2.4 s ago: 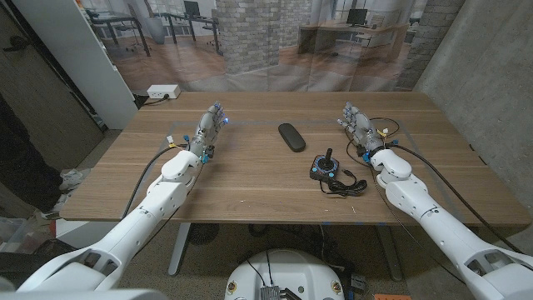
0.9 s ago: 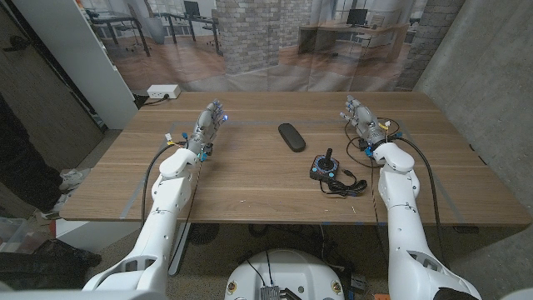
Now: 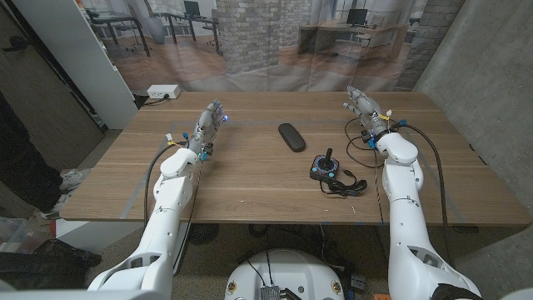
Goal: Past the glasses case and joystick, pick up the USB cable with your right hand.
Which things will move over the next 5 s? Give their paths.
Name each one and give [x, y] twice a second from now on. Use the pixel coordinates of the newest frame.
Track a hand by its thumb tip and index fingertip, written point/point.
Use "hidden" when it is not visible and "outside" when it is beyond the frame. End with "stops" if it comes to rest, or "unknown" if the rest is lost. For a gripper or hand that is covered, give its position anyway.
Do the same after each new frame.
right robot hand: [354, 92]/[349, 88] [353, 89]/[347, 84] [351, 86]/[347, 81] [346, 81]/[351, 78] [346, 79]/[354, 76] [346, 79]/[356, 73] [345, 81]/[356, 74] [346, 83]/[359, 75] [348, 86]/[361, 76] [350, 88]/[363, 77] [352, 90]/[366, 78]

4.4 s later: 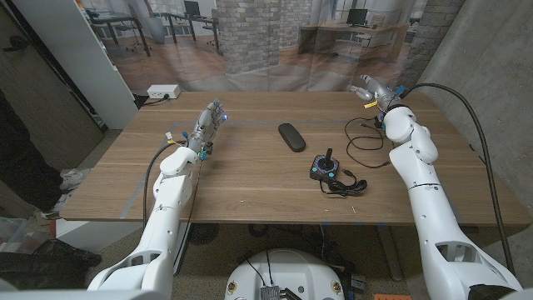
right robot hand: [349, 88]/[362, 77] [352, 89]/[366, 78] [354, 92]/[368, 80] [354, 95]/[369, 84] [353, 98]/[371, 88] [352, 98]/[370, 90] [350, 99]/[367, 93] [349, 101]/[365, 97] [347, 102]/[364, 100] [346, 103]/[362, 103] [344, 105]/[361, 106]

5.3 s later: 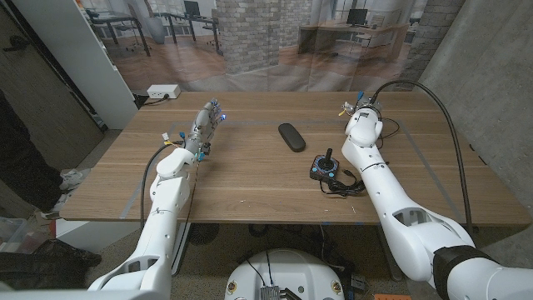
right robot hand: [344, 106]/[360, 107] [343, 107]/[359, 110] [343, 110]/[358, 113] [343, 113]/[357, 116] [343, 116]/[356, 119] [344, 118]/[355, 120] [345, 120]/[355, 122] [345, 122]/[354, 124] [346, 124]/[354, 126] stops

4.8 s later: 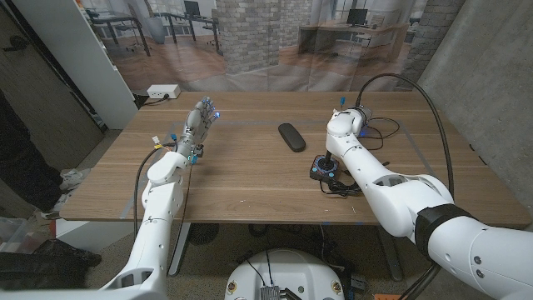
black USB cable: [371, 141] [371, 138] [371, 135] [371, 133] [371, 133] [369, 131] [367, 129] [366, 126] [365, 123] stops
right robot hand: [347, 127]/[351, 128] [348, 127]/[351, 127] [349, 125]/[352, 125] [351, 122]/[355, 121] [353, 117]/[356, 115] [355, 110]/[359, 109] [357, 104]/[361, 102] [360, 98]/[363, 97] [363, 93]/[366, 91] [367, 88]/[370, 86] [370, 83]/[373, 82]

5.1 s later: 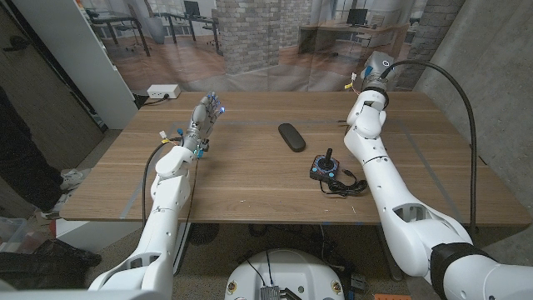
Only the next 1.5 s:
right robot hand: [371, 83]/[374, 81] [374, 78]/[377, 77] [375, 74]/[379, 73] [375, 72]/[378, 70]

